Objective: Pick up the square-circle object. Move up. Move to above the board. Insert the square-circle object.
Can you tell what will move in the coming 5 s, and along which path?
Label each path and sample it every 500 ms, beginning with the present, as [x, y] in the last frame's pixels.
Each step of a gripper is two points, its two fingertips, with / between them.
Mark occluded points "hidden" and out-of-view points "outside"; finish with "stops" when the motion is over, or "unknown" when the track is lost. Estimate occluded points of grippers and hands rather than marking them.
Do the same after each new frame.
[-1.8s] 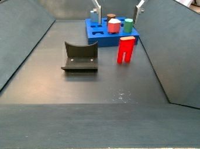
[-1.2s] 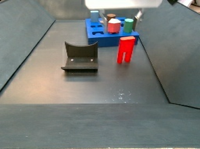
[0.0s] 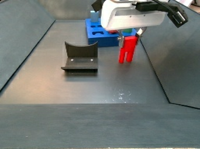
red two-legged square-circle piece: [128, 49] [128, 48] [129, 46] [131, 42] [133, 30] [134, 18] [136, 5] hidden hidden hidden hidden
gripper: [124, 46]/[133, 44] [124, 45]/[132, 44] [125, 44]/[134, 43] [126, 39]/[135, 38] [128, 26]/[138, 25] [129, 7]/[140, 6] outside outside outside outside outside

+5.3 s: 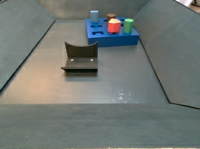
red two-legged square-circle piece: hidden hidden hidden [118, 0] [120, 4] [123, 8] [122, 9] [121, 10] stops
gripper: outside outside outside outside outside [121, 3]/[127, 2] [117, 5]/[124, 4] [117, 6]/[124, 5] [117, 6]/[124, 5] stops

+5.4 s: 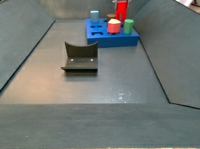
red two-legged square-circle piece: [121, 11] [122, 13] [123, 14] [123, 14] [123, 15] stops
blue board with shaped holes: [111, 34] [112, 34] [113, 34] [114, 34] [113, 33] [112, 32] [110, 31] [111, 32] [112, 32] [113, 32] [114, 32]
salmon-red three-prong peg: [114, 26] [115, 27] [118, 27] [119, 26] [118, 26] [115, 25] [111, 24] [112, 24] [114, 25] [116, 25] [117, 25]
green hexagonal peg: [128, 26] [129, 26] [132, 27] [132, 26] [132, 26] [129, 25] [126, 25] [127, 25] [128, 25] [130, 25] [132, 25]
gripper: [118, 8]/[125, 7] [119, 11]/[126, 10] [119, 11]/[126, 11] [120, 11]/[126, 10] [120, 12]/[127, 12] stops

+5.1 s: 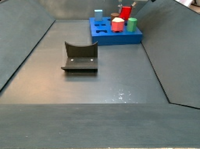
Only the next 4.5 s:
red two-legged square-circle piece: [125, 16] [124, 16] [122, 16] [120, 16] [119, 16] [117, 16] [116, 18] [114, 19] stops
blue board with shaped holes: [114, 32] [114, 33] [113, 33] [112, 34] [111, 34] [110, 35] [110, 36] [109, 37] [107, 37] [107, 37]
light blue rectangular peg: [98, 16] [97, 16] [95, 17] [94, 18] [92, 19] [91, 19] [90, 21] [89, 21] [87, 22] [87, 22]
brown cylinder peg: [115, 19] [114, 20] [113, 20] [113, 21] [112, 21] [110, 22] [111, 23] [109, 23] [107, 24] [107, 24]
salmon-red three-prong peg: [118, 25] [119, 25] [120, 26] [120, 26] [119, 27] [119, 27] [120, 29] [120, 29] [117, 29] [117, 29]
green hexagonal peg: [132, 25] [132, 25] [132, 25] [132, 25] [131, 26] [130, 26] [131, 26] [131, 26] [128, 27] [128, 27]
gripper: [122, 12]/[128, 12] [120, 13]/[126, 13] [117, 13]/[123, 13] [117, 14]/[123, 13] [114, 12]/[120, 11] [114, 14]/[120, 13] [113, 15]/[118, 14] [110, 17]/[116, 16] [109, 18]/[114, 17] [109, 18]/[114, 17]

